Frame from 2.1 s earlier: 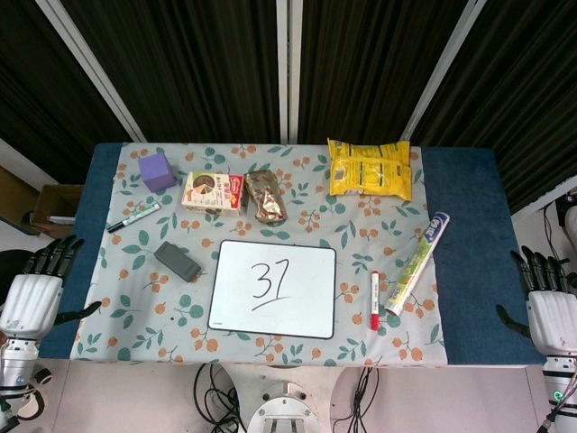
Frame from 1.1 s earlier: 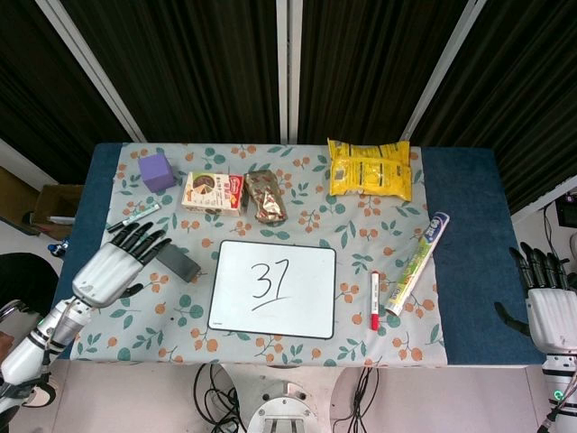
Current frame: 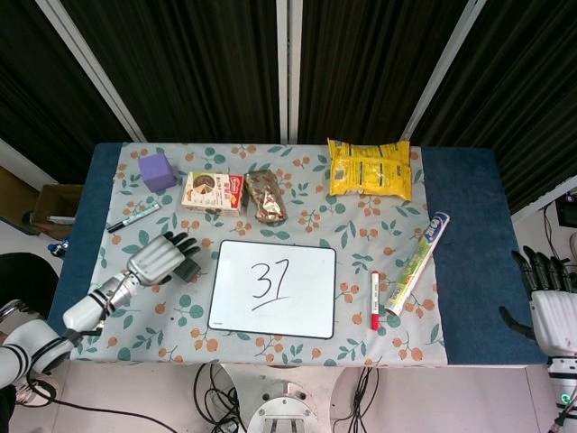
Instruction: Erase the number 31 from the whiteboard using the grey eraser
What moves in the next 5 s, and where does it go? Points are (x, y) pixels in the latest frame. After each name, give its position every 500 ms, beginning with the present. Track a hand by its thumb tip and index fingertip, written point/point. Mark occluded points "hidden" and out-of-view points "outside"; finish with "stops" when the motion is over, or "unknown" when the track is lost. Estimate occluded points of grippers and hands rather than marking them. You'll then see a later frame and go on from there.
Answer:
grey eraser: (178, 262) (178, 262) (178, 262) (178, 261) (183, 258) (208, 273) (244, 299) (253, 304) (255, 299) (261, 293) (268, 286)
left robot hand: (170, 277)/(199, 249) (171, 273)/(196, 250) (173, 272)/(194, 251) (174, 271)/(193, 250) (179, 270)/(197, 248) (203, 284)/(222, 263) (237, 309)/(261, 292) (247, 314)/(271, 297) (248, 309)/(273, 292) (255, 303)/(279, 286) (262, 296)/(287, 278)
right robot hand: (500, 308)/(513, 251) (500, 307)/(513, 251) (501, 304)/(514, 249) (499, 304)/(511, 249) (499, 303)/(511, 249) (498, 302)/(510, 247) (509, 301)/(524, 247) (515, 299)/(531, 246) (514, 297)/(530, 245) (517, 296)/(533, 245) (522, 297)/(540, 245)

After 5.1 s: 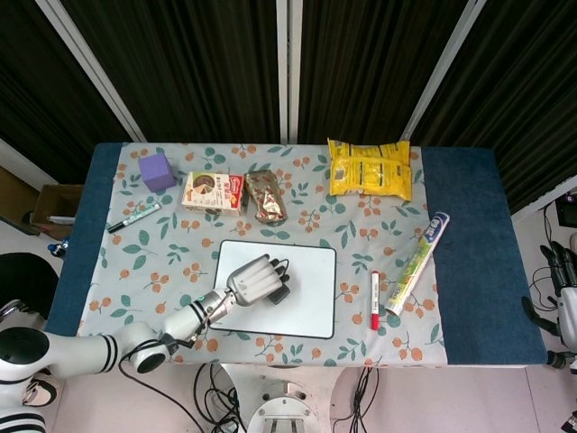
grey eraser: (270, 284) (279, 273) (290, 267) (287, 268) (274, 275) (261, 293) (285, 307) (298, 299) (294, 299) (273, 302) (255, 306)
left robot hand: (263, 294)/(288, 277) (272, 283)/(298, 266) (283, 277)/(309, 259) (281, 278)/(306, 261) (268, 285)/(292, 269) (254, 303)/(280, 287) (279, 317)/(306, 302) (292, 309)/(319, 294) (288, 309)/(314, 294) (267, 312)/(293, 297) (249, 316)/(275, 301)

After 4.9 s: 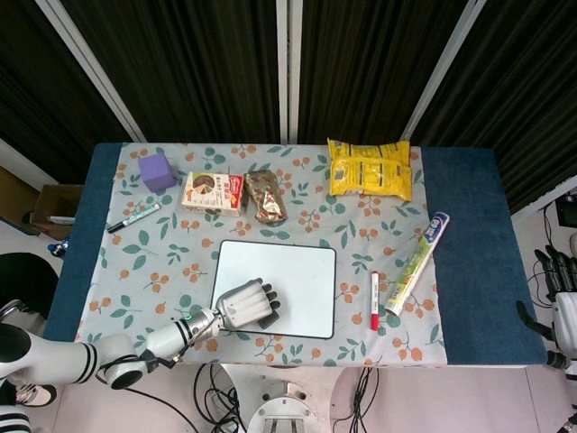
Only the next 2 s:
grey eraser: (259, 309) (240, 297) (185, 262) (177, 265) (175, 267)
left robot hand: (252, 318)/(279, 304) (234, 307)/(259, 291) (181, 274)/(200, 250) (172, 278)/(190, 253) (165, 282)/(193, 240)
right robot hand: (518, 302)/(536, 250) (516, 302)/(534, 250) (503, 300)/(516, 248) (505, 301)/(518, 249) (506, 301)/(521, 249)

